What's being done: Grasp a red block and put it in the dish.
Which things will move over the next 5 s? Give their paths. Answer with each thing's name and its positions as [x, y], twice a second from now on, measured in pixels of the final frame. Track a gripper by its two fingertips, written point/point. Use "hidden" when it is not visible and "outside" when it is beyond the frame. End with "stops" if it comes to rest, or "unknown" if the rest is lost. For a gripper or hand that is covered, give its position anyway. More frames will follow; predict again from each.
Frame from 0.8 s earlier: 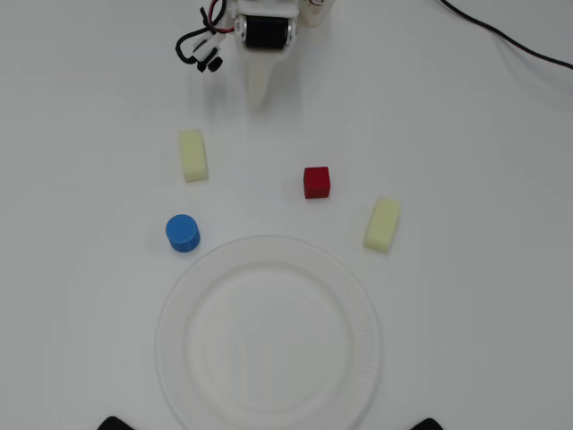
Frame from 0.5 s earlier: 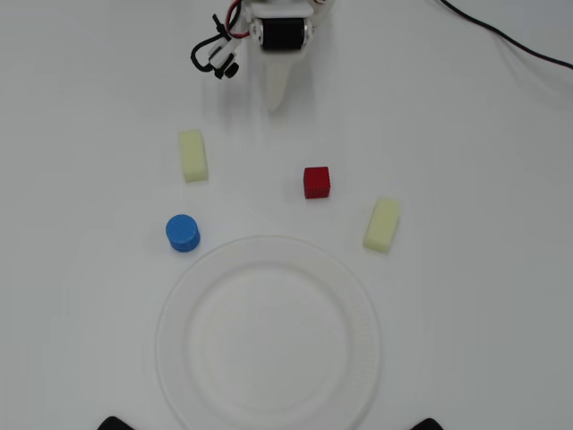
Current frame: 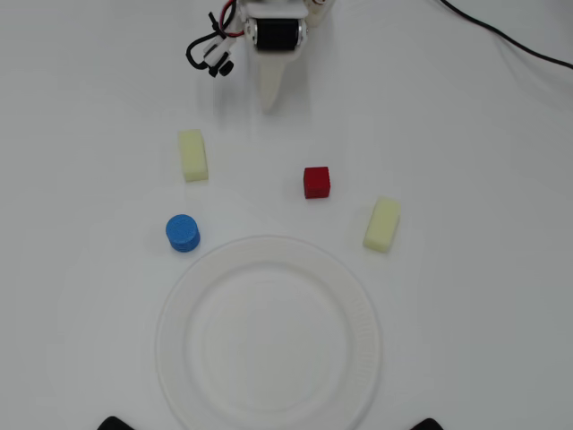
red cube: [317, 183] [317, 183] [317, 183] [317, 183] [313, 175] [298, 199] [286, 226] [289, 271] [292, 315] [294, 341] [294, 341]
white robot gripper: [267, 112]/[267, 107] [278, 104]/[278, 98] [312, 189]/[308, 150] [320, 211]/[313, 168] [318, 193]/[312, 170] [305, 216]/[295, 195] [295, 236]/[281, 213] [295, 237]/[280, 207] [296, 238]/[279, 201] [291, 205]/[274, 170] [281, 138]/[269, 114]

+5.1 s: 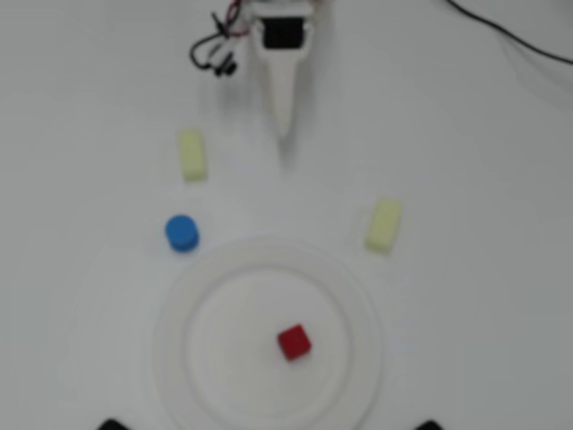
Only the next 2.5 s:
white robot gripper: [283, 138]/[274, 112] [278, 124]/[276, 109] [276, 111]/[276, 107] stops

